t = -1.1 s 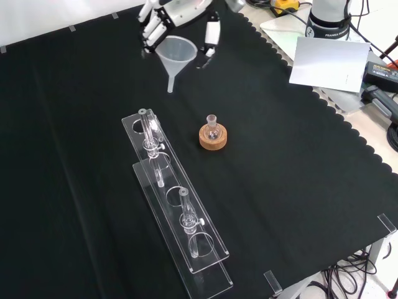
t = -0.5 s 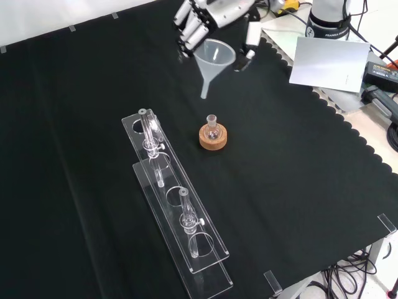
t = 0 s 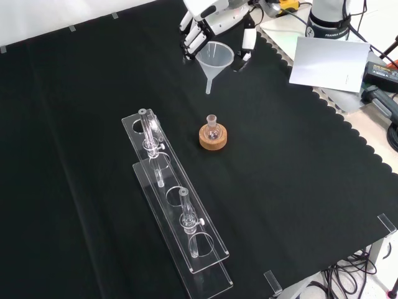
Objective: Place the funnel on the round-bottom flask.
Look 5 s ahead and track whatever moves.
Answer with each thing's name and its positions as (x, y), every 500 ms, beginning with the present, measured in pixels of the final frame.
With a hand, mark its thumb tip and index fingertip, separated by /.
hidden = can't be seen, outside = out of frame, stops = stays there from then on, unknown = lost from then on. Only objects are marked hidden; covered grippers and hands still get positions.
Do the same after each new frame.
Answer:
translucent plastic funnel: (214, 62) (214, 70) (213, 81) (213, 85) (213, 88) (211, 87) (211, 88) (211, 93) (212, 97) (213, 102) (211, 103)
white five-fingered robot hand: (236, 67)/(189, 59) (236, 77)/(190, 70) (234, 87)/(190, 82) (233, 91)/(189, 87) (233, 94)/(190, 89) (231, 92)/(188, 88) (231, 93)/(188, 90) (231, 98)/(188, 95) (233, 102)/(189, 100) (233, 107)/(191, 105) (231, 108)/(189, 107)

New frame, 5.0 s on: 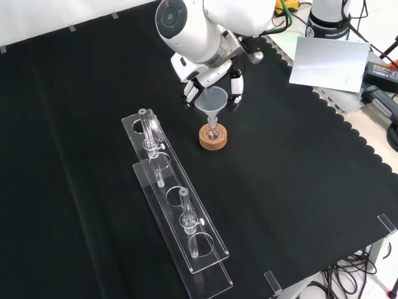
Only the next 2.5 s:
white five-fingered robot hand: (231, 108)/(189, 107) (232, 107)/(190, 105) (234, 107)/(189, 106) (237, 109)/(183, 107) (241, 103)/(178, 98) (237, 81)/(177, 74)

